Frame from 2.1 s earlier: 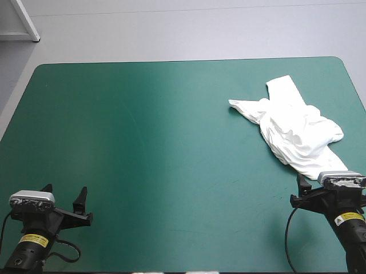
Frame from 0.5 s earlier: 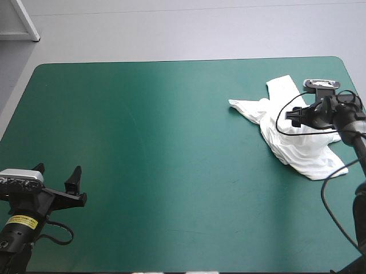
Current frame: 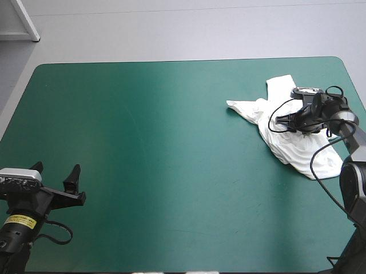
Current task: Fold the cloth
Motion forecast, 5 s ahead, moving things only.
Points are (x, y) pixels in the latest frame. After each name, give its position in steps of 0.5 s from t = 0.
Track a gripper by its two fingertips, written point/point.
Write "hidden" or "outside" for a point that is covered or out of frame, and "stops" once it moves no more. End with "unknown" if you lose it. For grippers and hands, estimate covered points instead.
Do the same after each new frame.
white T-shirt: (293, 129) (259, 126) (189, 158) (171, 169) stops
left gripper: (40, 162)/(78, 165) (40, 162)/(78, 165) (40, 162)/(78, 165) (40, 162)/(78, 164) (41, 162)/(79, 167) (52, 174)/(86, 177) (106, 194)/(109, 209) (114, 194)/(115, 210) (115, 189)/(120, 201) (118, 186)/(122, 194) (119, 181)/(121, 184)
right gripper: (290, 130)/(293, 123) (257, 125)/(258, 122) (191, 157)/(189, 154) (171, 172)/(167, 163) (183, 156)/(174, 142) (226, 163)/(217, 144) (242, 185)/(235, 166) (253, 166)/(248, 147) (237, 168)/(232, 152) (229, 166)/(226, 153) (227, 158)/(226, 155)

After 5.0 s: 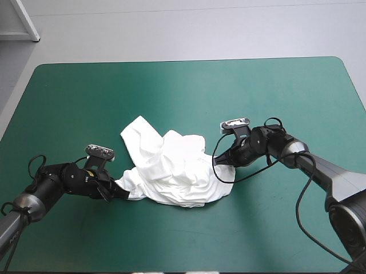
white T-shirt: (172, 167) (168, 154) (166, 130) (166, 89) (166, 82) (167, 125) (177, 136) (179, 129) (179, 135) stops
left gripper: (120, 186)/(122, 188) (105, 138)/(108, 141) (96, 108)/(98, 111) outside outside (25, 23)/(29, 26) (80, 22)/(83, 25) (102, 37)/(114, 40) (95, 62)/(120, 68) (98, 104)/(116, 111) (101, 146)/(112, 155)
right gripper: (227, 162)/(226, 159) (232, 121)/(231, 117) (235, 95)/(234, 92) outside outside outside (245, 23)/(246, 19) (244, 43)/(258, 39) (247, 64)/(273, 56) (260, 100)/(274, 86) (273, 135)/(276, 115)

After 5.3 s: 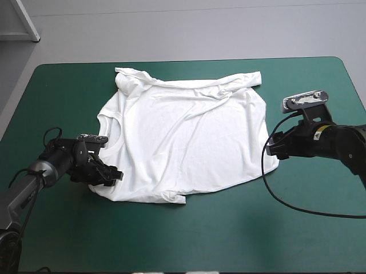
white T-shirt: (179, 135) (172, 135) (158, 137) (147, 134) (140, 133) (138, 132) stops
left gripper: (103, 173)/(109, 183) (85, 167)/(89, 172) (54, 162)/(56, 165) (42, 131)/(44, 133) (36, 113)/(41, 120) (30, 97)/(40, 108) (103, 104)/(104, 118) (174, 131)/(166, 147) (191, 164)/(182, 178) (198, 182)/(189, 192) (193, 183)/(188, 189)
right gripper: (281, 158)/(277, 134) (282, 159)/(277, 135) (282, 164)/(277, 140) (276, 168)/(271, 143) (274, 169)/(269, 144) (281, 165)/(275, 141) (281, 146)/(278, 124) (282, 129)/(282, 108) (289, 121)/(290, 100) (281, 117)/(282, 99) (254, 115)/(254, 105)

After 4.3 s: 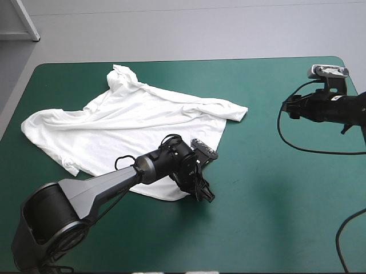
white T-shirt: (138, 133) (137, 134) (137, 135) (146, 121) (161, 97) (160, 62) (150, 73) (166, 104) (170, 96) (181, 43) (172, 53)
left gripper: (200, 182)/(190, 194) (195, 183)/(189, 191) (191, 184)/(188, 188) (175, 152)/(175, 155) (149, 96)/(153, 100) (18, 9)/(25, 13) outside outside outside outside (88, 39)/(91, 42)
right gripper: (293, 118)/(295, 96) (267, 116)/(268, 102) (241, 114)/(240, 108) (237, 81)/(236, 77) (242, 26)/(243, 22) outside outside outside outside outside (267, 39)/(268, 35)

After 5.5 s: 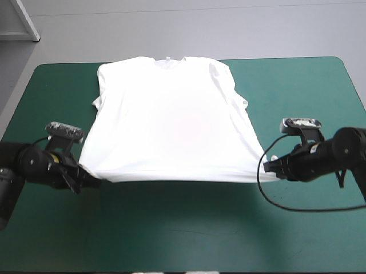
white T-shirt: (174, 123) (175, 153) (177, 166) (177, 166) (177, 166) (177, 166) (178, 166) (178, 166) (177, 165) (174, 157) (164, 93)
left gripper: (86, 173)/(89, 176) (86, 210)/(88, 214) (82, 207)/(80, 223) (91, 179)/(90, 195) (101, 152)/(101, 168) (104, 143)/(104, 157) (105, 145)/(106, 152) (106, 147)/(108, 150) (104, 144)/(106, 147) (94, 129)/(95, 132) (52, 49)/(54, 53)
right gripper: (278, 171)/(277, 167) (281, 219)/(280, 214) (285, 236)/(280, 213) (283, 229)/(278, 205) (281, 222)/(276, 198) (278, 212)/(275, 189) (268, 177)/(265, 157) (253, 153)/(250, 136) (240, 141)/(238, 128) (238, 125)/(238, 122) (252, 45)/(253, 40)

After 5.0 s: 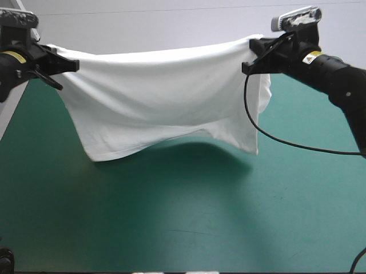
white T-shirt: (165, 94) (165, 85) (173, 92) (172, 87) (184, 123) (184, 167) (186, 176) (187, 182) stops
left gripper: (53, 50)/(55, 54) (49, 23)/(52, 27) (78, 41)/(80, 44) (94, 66)/(95, 69) (93, 142)/(96, 145) (86, 199)/(88, 201) (87, 174)/(86, 185) (89, 143)/(84, 163) (92, 145)/(88, 163) (96, 149)/(93, 164) (99, 153)/(98, 165)
right gripper: (252, 46)/(253, 41) (252, 9)/(254, 4) (245, 28)/(246, 24) (241, 64)/(242, 60) (258, 141)/(257, 138) (271, 205)/(270, 201) (272, 196)/(269, 183) (272, 181)/(267, 159) (273, 182)/(267, 160) (273, 184)/(267, 161) (273, 186)/(268, 163)

